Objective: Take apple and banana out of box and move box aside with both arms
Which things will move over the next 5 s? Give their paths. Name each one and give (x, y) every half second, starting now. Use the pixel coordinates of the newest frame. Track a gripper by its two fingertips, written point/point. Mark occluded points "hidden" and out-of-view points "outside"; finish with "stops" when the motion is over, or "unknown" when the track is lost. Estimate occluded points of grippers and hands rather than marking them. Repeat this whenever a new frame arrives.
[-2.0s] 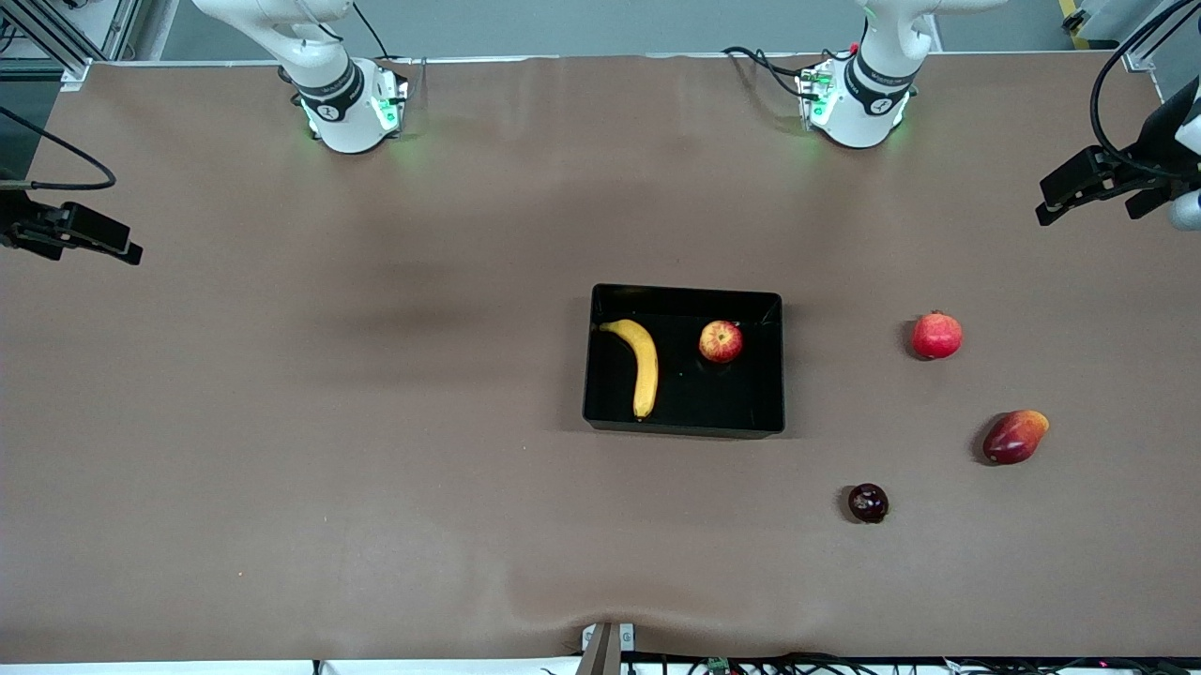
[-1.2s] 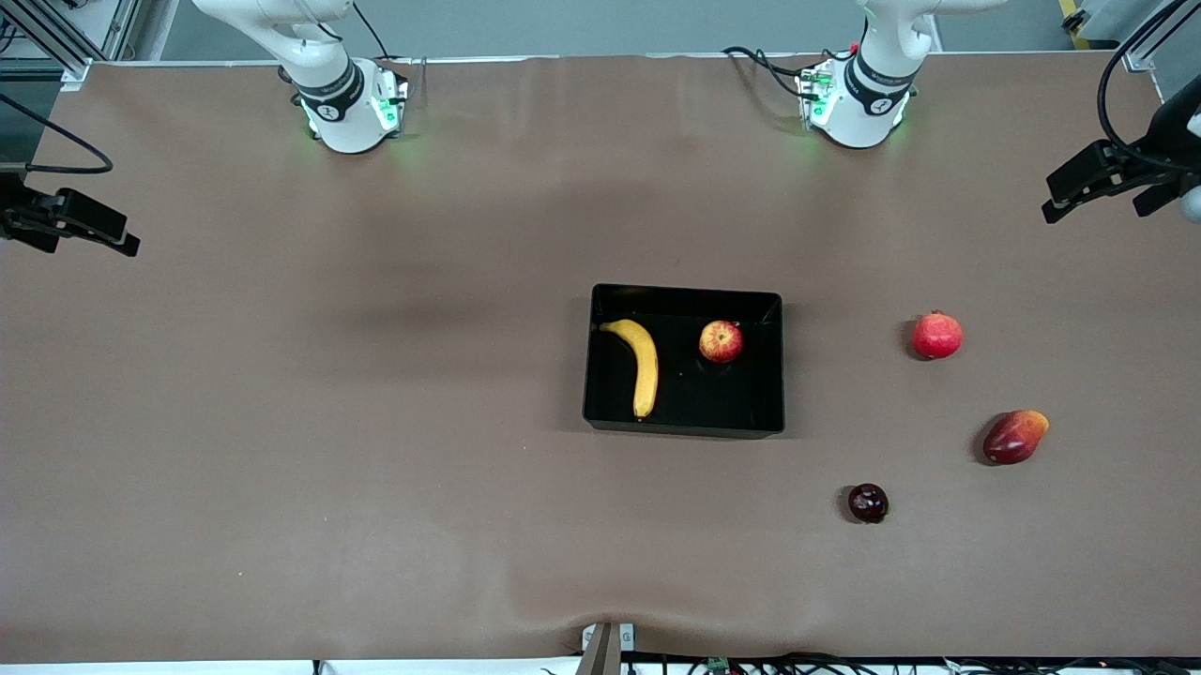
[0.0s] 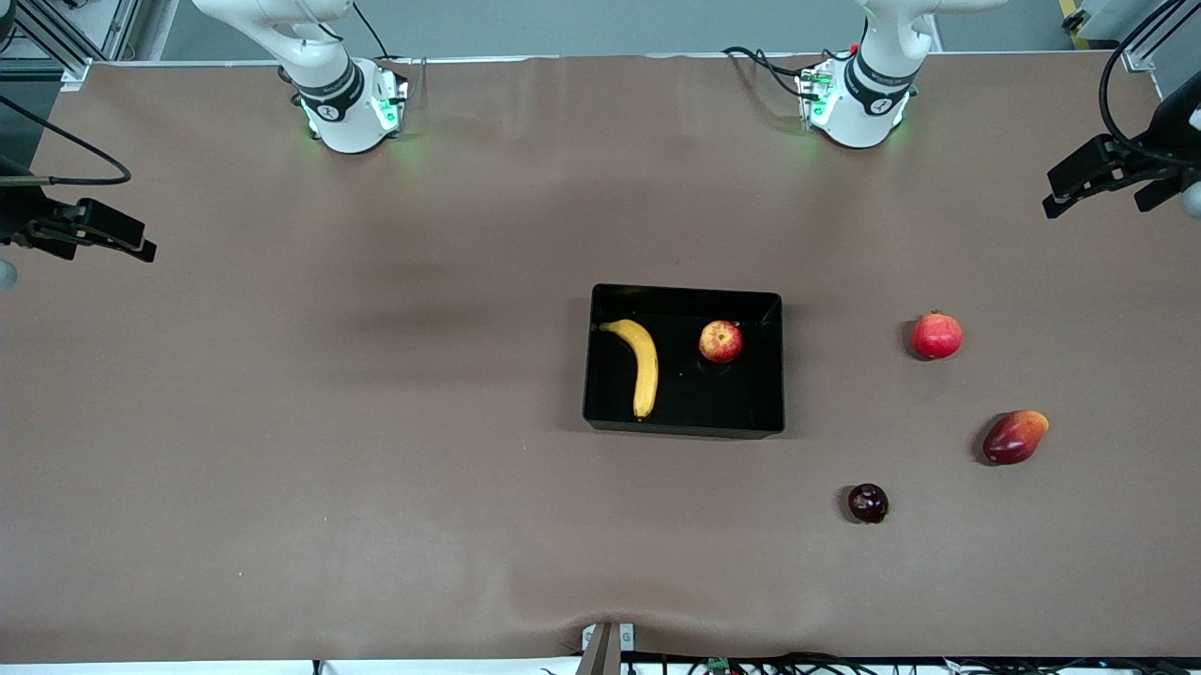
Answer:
red-yellow apple: (721, 341) (721, 341) (721, 341) (721, 341) (721, 341) hidden hidden hidden (792, 364) (931, 389) (970, 418)
robot's left gripper: (1049, 212)/(1134, 205) (1019, 250)/(1099, 245) (905, 325)/(973, 313) (780, 376)/(833, 350) (712, 365)/(757, 337) (709, 354)/(752, 328) (706, 345)/(744, 323) (709, 353)/(744, 333) (772, 374)/(813, 350) (917, 394)/(960, 372) (959, 429)/(996, 407)
robot's right gripper: (78, 253)/(151, 255) (85, 256)/(157, 258) (87, 258)/(159, 260) (96, 261)/(167, 262) (107, 273)/(177, 275) (103, 278)/(173, 280) (107, 280)/(176, 281) (138, 303)/(204, 305) (174, 315)/(240, 313) (191, 320)/(256, 317) (209, 329)/(273, 324)

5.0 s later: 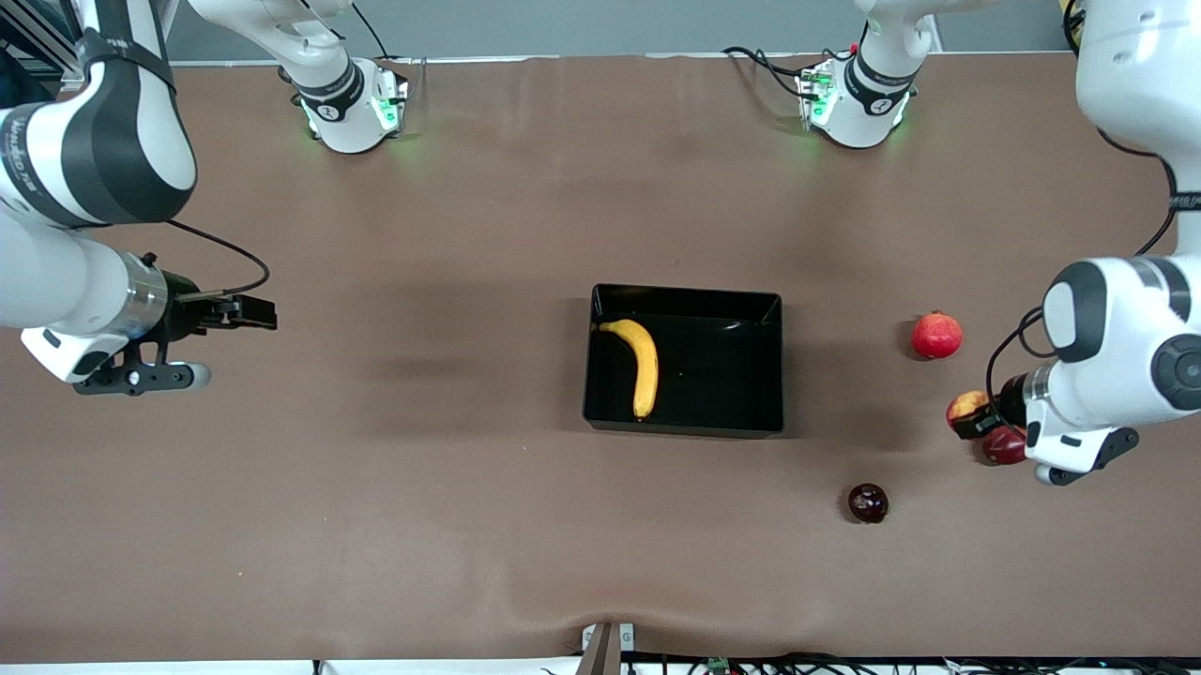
red-yellow apple: (972, 414) (942, 457) (935, 459) (931, 445) stops
yellow banana: (640, 364) (640, 364) (640, 364) (640, 364) (640, 364) (640, 364) (640, 364) (640, 364) (642, 365) (651, 368) (669, 371)
robot's left gripper: (959, 425)/(997, 404) (929, 466)/(964, 446) (920, 466)/(955, 447) (915, 444)/(951, 425) (905, 442)/(953, 420) (777, 408)/(833, 396) (674, 384)/(728, 377) (623, 375)/(673, 374) (623, 380)/(664, 380) (629, 388)/(650, 388) (660, 396)/(685, 395)
robot's right gripper: (207, 327)/(272, 322) (221, 340)/(285, 334) (229, 345)/(292, 339) stops

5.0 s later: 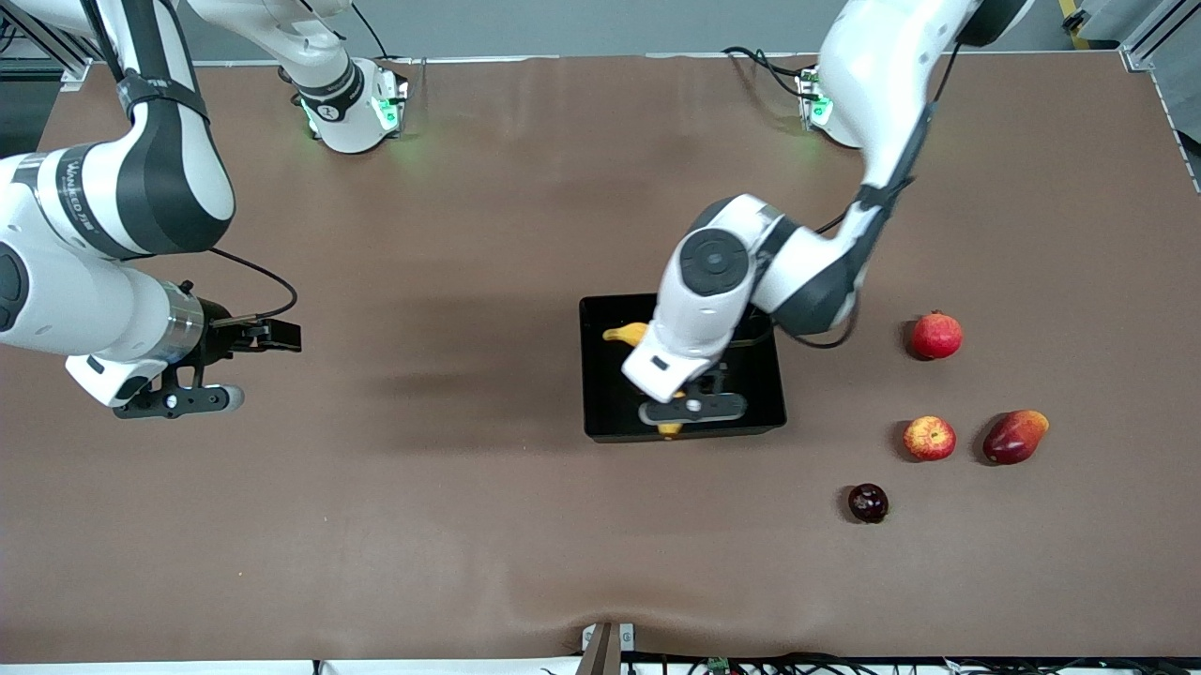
yellow banana: (659, 371) (791, 367) (881, 353) (876, 367) (871, 383) (867, 392) stops
black rectangular box: (681, 364) (681, 364) (681, 364) (681, 364) (681, 364) (681, 364) (681, 364) (683, 364) (656, 370) (558, 389) (443, 407)
robot's left gripper: (654, 396)/(679, 394) (786, 397)/(813, 397) (873, 380)/(899, 383) (861, 401)/(883, 406) (857, 413)/(889, 418) (893, 412)/(955, 417) (1024, 382)/(1104, 376) (1142, 292)/outside (1143, 244)/outside (1131, 212)/outside (1111, 214)/(1199, 203)
robot's right gripper: (233, 350)/(296, 344) (233, 351)/(296, 344) (234, 351)/(297, 344) (296, 359)/(359, 345) (437, 368)/(496, 357) (539, 369)/(591, 362) (564, 367)/(613, 359) (583, 364)/(604, 361) (564, 367)/(566, 367) (452, 375)/(454, 375) (337, 396)/(339, 396)

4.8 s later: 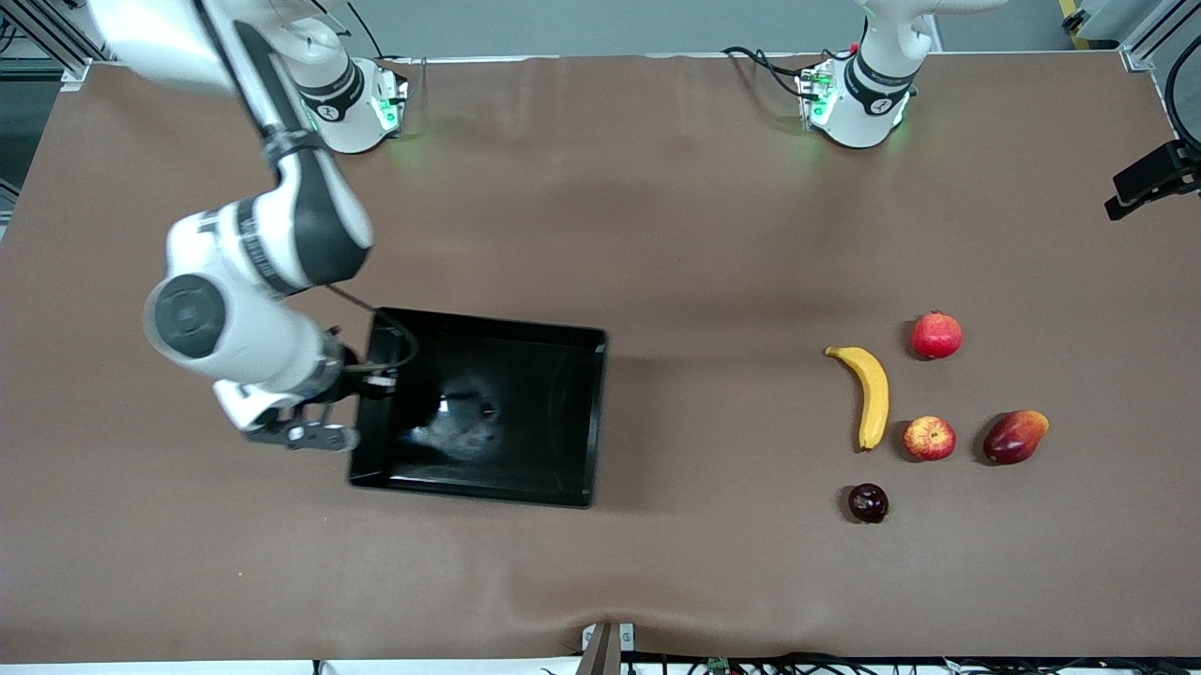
black rectangular box: (480, 407) (377, 408) (300, 412) (258, 421) (257, 420) (264, 418) stops
robot's right gripper: (375, 391)/(377, 391) (268, 399)/(270, 399) (204, 410)/(206, 410) (170, 405)/(172, 405) (184, 413)/(186, 413) (178, 413)/(202, 414) (128, 423)/(180, 418) (131, 383)/(191, 379) (135, 313)/(204, 312) (70, 266)/(144, 269) (69, 237)/(141, 241)

